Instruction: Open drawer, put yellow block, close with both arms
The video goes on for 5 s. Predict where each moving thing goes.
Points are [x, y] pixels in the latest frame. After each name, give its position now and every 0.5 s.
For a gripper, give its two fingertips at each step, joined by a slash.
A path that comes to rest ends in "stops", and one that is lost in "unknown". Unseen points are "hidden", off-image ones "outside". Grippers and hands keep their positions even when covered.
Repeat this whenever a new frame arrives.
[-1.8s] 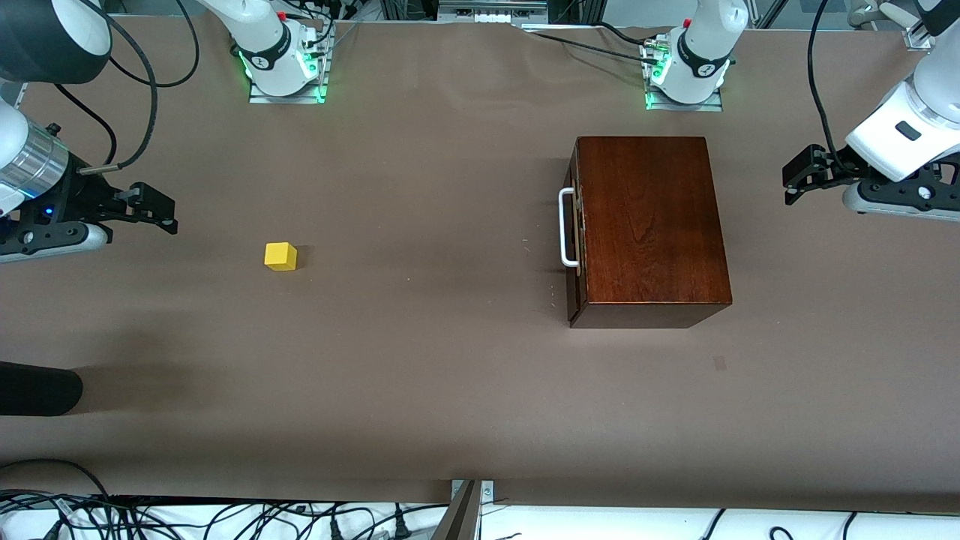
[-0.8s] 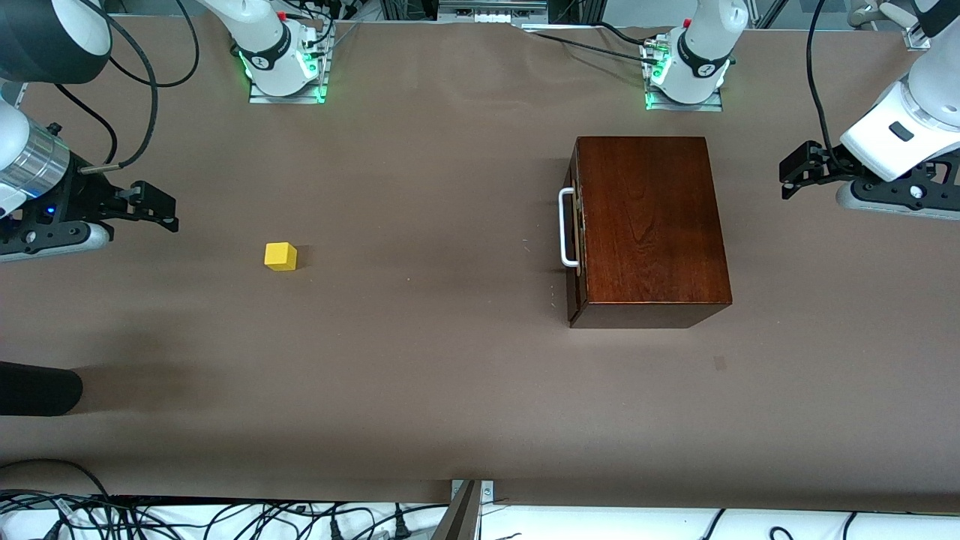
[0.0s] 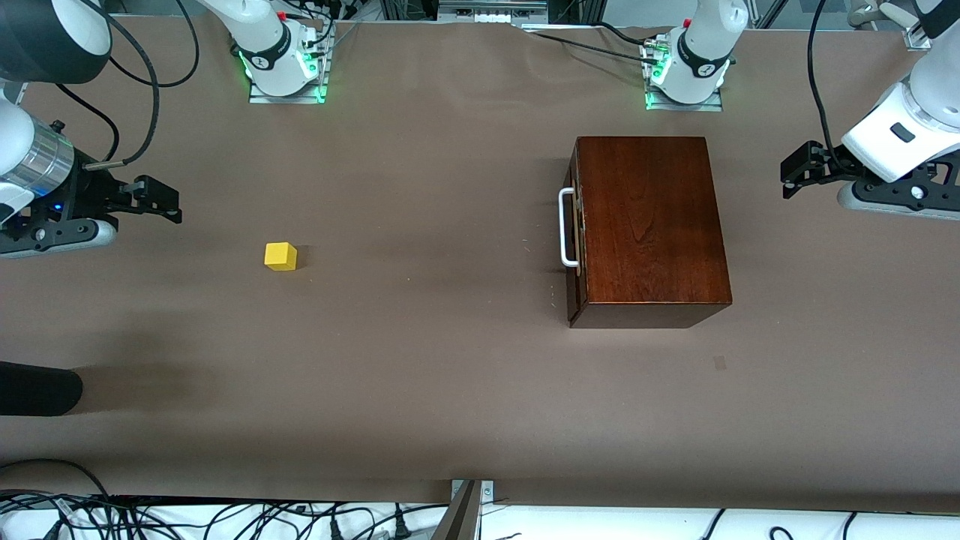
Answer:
robot's left gripper: [788, 191]/[854, 199] [786, 189]/[852, 196] [771, 185]/[835, 194] [771, 185]/[835, 194] [747, 182]/[810, 190] [647, 168]/[706, 176] [552, 203]/[600, 215] [533, 217]/[577, 226] [527, 221]/[570, 229] [529, 212]/[571, 218] [530, 213]/[571, 218]
robot's right gripper: [119, 226]/[177, 218] [119, 226]/[177, 218] [119, 226]/[177, 218] [119, 226]/[177, 218] [119, 226]/[177, 218] [119, 226]/[177, 218] [119, 226]/[177, 218] [119, 226]/[177, 218] [119, 226]/[177, 218] [128, 228]/[185, 219] [172, 249]/[222, 240]

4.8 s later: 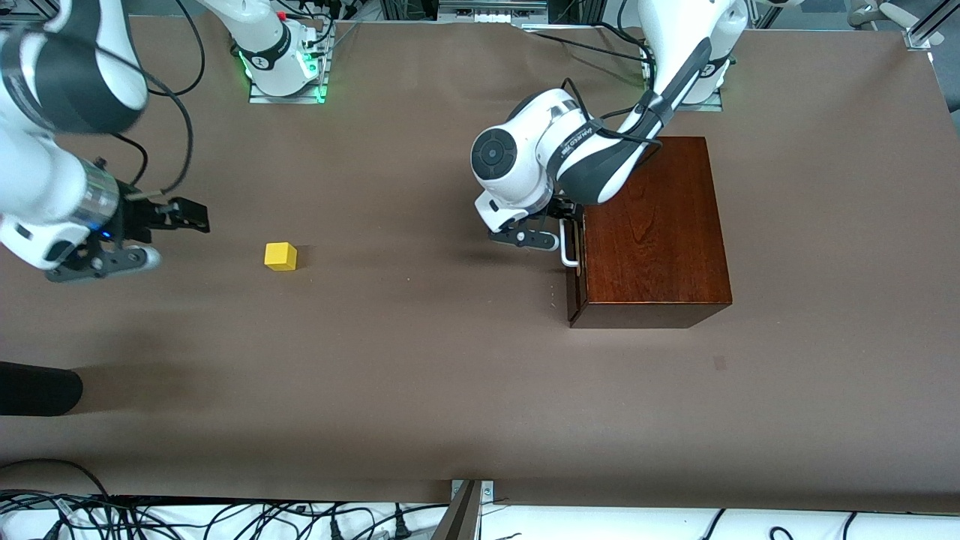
yellow block: [281, 256] [281, 256] [281, 256] [281, 256] [280, 256] [279, 257] [281, 259] [314, 253] [348, 246] [382, 240] [498, 207]
wooden drawer with white handle: [641, 229] [641, 229] [633, 229] [617, 229] [604, 229] [586, 229] stops
robot's left gripper: [530, 211]/[571, 217] [526, 212]/[566, 217] [520, 214]/[560, 218] [498, 217]/[538, 219] [484, 218]/[525, 220] [468, 220]/[509, 222] [477, 212]/[520, 214] [544, 213]/[595, 211] [655, 223]/[715, 226] [768, 211]/[832, 218] [832, 205]/[898, 209]
robot's right gripper: [153, 237]/[206, 228] [203, 274]/[248, 265] [241, 273]/[281, 267] [256, 262]/[293, 256] [263, 256]/[295, 251] [270, 256]/[291, 253] [268, 260]/[290, 258] [254, 269]/[278, 265] [260, 267]/[286, 257] [360, 245]/[383, 227] [494, 214]/[506, 191]

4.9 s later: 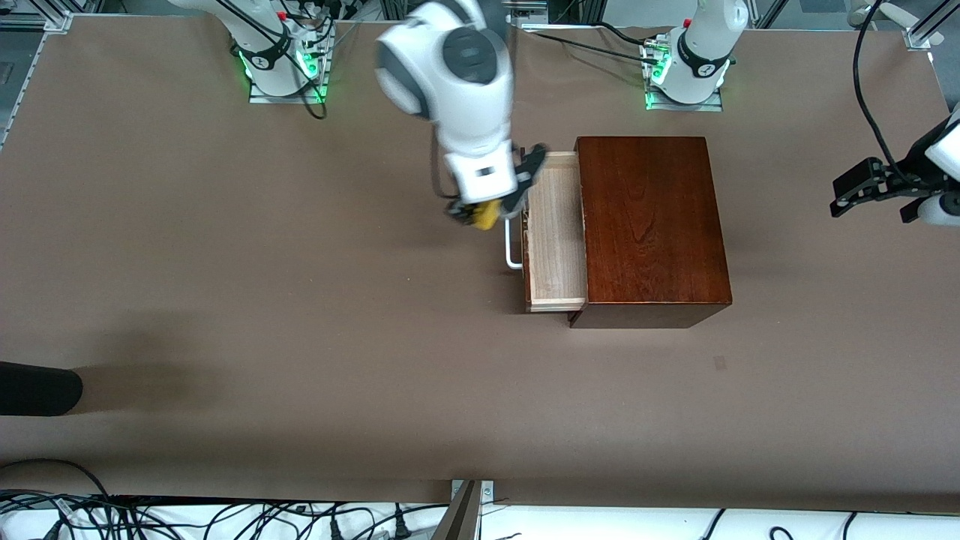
yellow block: [485, 213] [538, 188] [550, 177] [548, 186] [546, 195] [545, 201] stops
robot's left gripper: [834, 210]/[900, 215] [822, 200]/[886, 205] [822, 199]/[886, 204] [819, 198]/[884, 204] [816, 198]/[880, 204] [805, 196]/[869, 204] [804, 196]/[869, 204] [802, 196]/[867, 204] [798, 188]/[861, 197] [692, 150]/[739, 170] [555, 171]/[591, 208]
robot's right gripper: [471, 220]/[485, 197] [527, 199]/[535, 177] [546, 189]/[547, 168] [544, 201]/[544, 180] [542, 207]/[541, 186] [540, 213]/[540, 192] [540, 220]/[538, 194] [549, 202]/[550, 164] [444, 267]/[469, 221] [266, 321]/[318, 276] [160, 304]/[216, 268]

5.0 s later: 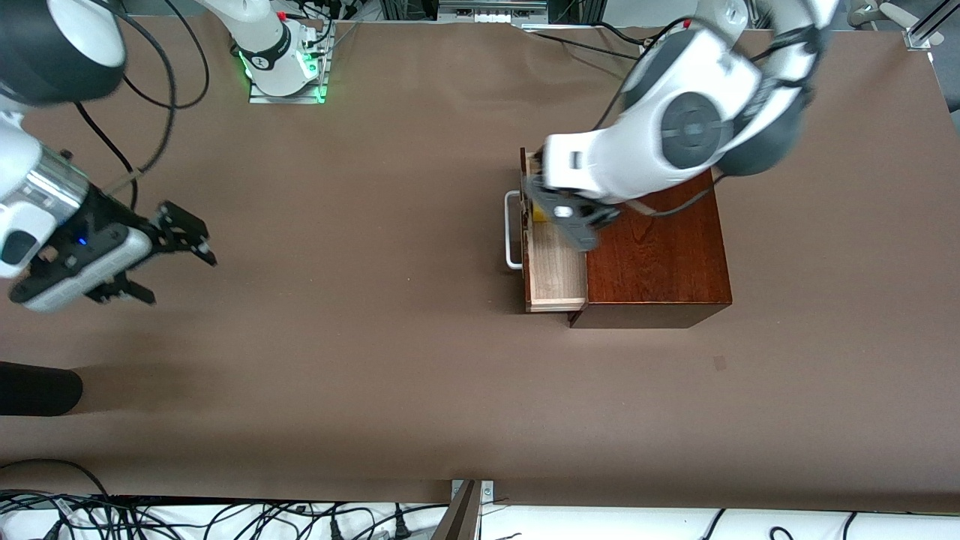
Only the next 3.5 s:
wooden drawer with white handle: [586, 229] [586, 229] [591, 229] [612, 229] [639, 229] stops
robot's left gripper: [546, 173]/[580, 212] [486, 191]/[490, 237] [488, 200]/[481, 240] [530, 206]/[525, 246] [560, 210]/[558, 252] [541, 190]/[550, 235] [644, 192]/[688, 230] [761, 217]/[827, 225]
robot's right gripper: [156, 298]/[212, 263] [123, 238]/[179, 213] [122, 215]/[180, 200] [113, 203]/[171, 192] stops

